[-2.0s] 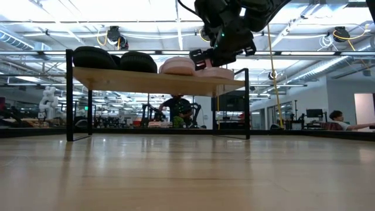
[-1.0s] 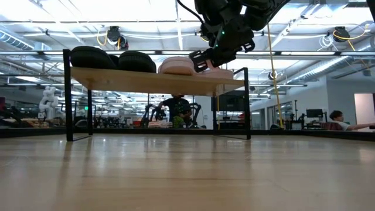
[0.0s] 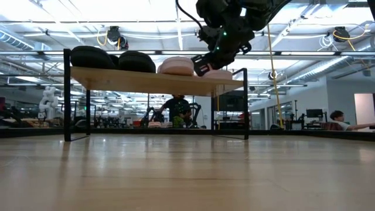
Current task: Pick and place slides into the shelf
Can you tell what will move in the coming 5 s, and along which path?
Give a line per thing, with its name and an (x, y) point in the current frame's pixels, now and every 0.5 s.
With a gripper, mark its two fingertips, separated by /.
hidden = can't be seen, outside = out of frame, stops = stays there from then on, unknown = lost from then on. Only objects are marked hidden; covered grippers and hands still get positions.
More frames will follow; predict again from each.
wooden shelf with black frame: (159, 88) (162, 87) (167, 86) (168, 86) (170, 86) (174, 86) (174, 86) (180, 86) (185, 86) (192, 85) (196, 85)
black slide sandal: (95, 59) (97, 58) (101, 55) (102, 55) (103, 54) (108, 55) (108, 55) (115, 55) (120, 54) (126, 51) (131, 51)
black slide sandal: (137, 63) (139, 63) (144, 60) (145, 60) (146, 59) (151, 60) (151, 60) (157, 60) (162, 59) (169, 57) (174, 57)
pink slide sandal: (176, 67) (179, 67) (185, 66) (186, 65) (187, 64) (191, 64) (191, 64) (197, 64) (203, 64) (212, 63) (217, 63)
pink slide sandal: (213, 73) (217, 73) (223, 73) (225, 72) (227, 72) (231, 72) (232, 72) (238, 72) (243, 72) (249, 72) (253, 72)
robot's right gripper: (216, 69)/(216, 69) (217, 75)/(217, 75) (224, 76)/(224, 76) (224, 69)/(224, 69) (222, 63)/(222, 63) (230, 68)/(230, 67) (229, 63)/(229, 63) (228, 68)/(228, 68) (238, 73)/(238, 73) (239, 72)/(239, 72) (243, 74)/(243, 74)

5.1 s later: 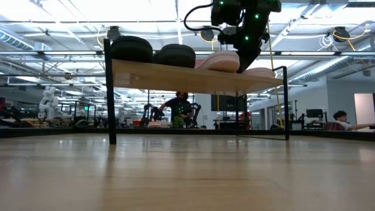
wooden shelf with black frame: (196, 84) (192, 84) (198, 84) (198, 84) (199, 84) (203, 84) (204, 84) stops
black slide sandal: (132, 50) (125, 49) (132, 50) (132, 50) (134, 51) (137, 52) stops
pink slide sandal: (217, 63) (214, 62) (219, 62) (219, 62) (220, 62) (223, 63) stops
robot's right gripper: (241, 73)/(241, 73) (243, 72)/(243, 72) (247, 67)/(247, 67) (247, 66)/(247, 66) (247, 64)/(247, 64) (251, 68)/(251, 67) (252, 66)/(252, 66) (255, 69)/(255, 69) (254, 69)/(253, 65) (251, 68)/(249, 59) (241, 68)/(239, 61)

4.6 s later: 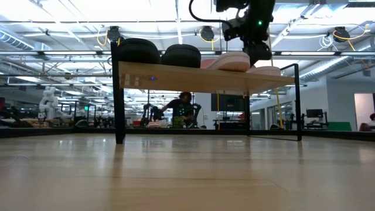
robot's right gripper: (248, 67)/(246, 59) (241, 68)/(239, 61) (234, 67)/(232, 59) (234, 69)/(232, 62) (233, 67)/(233, 67) (234, 68)/(234, 68) (239, 73)/(239, 73) (242, 77)/(242, 77) stops

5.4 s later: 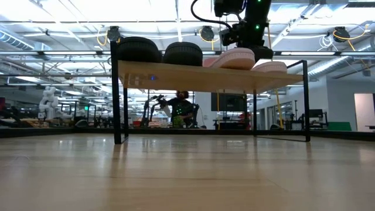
robot's right gripper: (245, 76)/(244, 75) (244, 72)/(241, 67) (244, 69)/(238, 61) (244, 63)/(237, 52) (263, 51)/(255, 39) (267, 46)/(258, 39) (250, 47)/(244, 41) (247, 63)/(241, 57) (242, 64)/(238, 59) (239, 64)/(236, 60) (243, 67)/(237, 61)

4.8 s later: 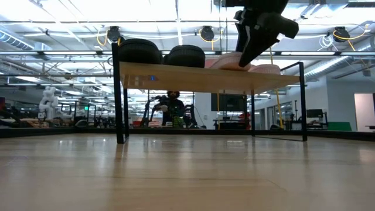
robot's right gripper: (241, 65)/(236, 61) (245, 68)/(237, 61) (248, 60)/(240, 54) (278, 42)/(270, 38) (286, 27)/(290, 29) (306, 67)/(315, 65) (301, 88)/(310, 87) (290, 90)/(301, 89) (292, 101)/(299, 101) (290, 99)/(292, 99) (293, 102)/(294, 102)

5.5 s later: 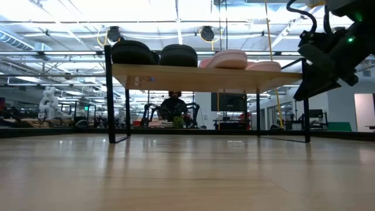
black slide sandal: (135, 54) (131, 54) (131, 56) (132, 59) (132, 60) (132, 60) (132, 60) (133, 60) (136, 60) (138, 60) (141, 60)
robot's right gripper: (302, 105)/(302, 105) (304, 103)/(304, 103) (302, 103)/(303, 104) (308, 108)/(312, 110) (308, 108)/(312, 110) (307, 107)/(310, 108) (306, 106)/(309, 108) (302, 106)/(308, 108) (305, 103)/(309, 106) (303, 94)/(309, 98) (309, 87)/(314, 94)

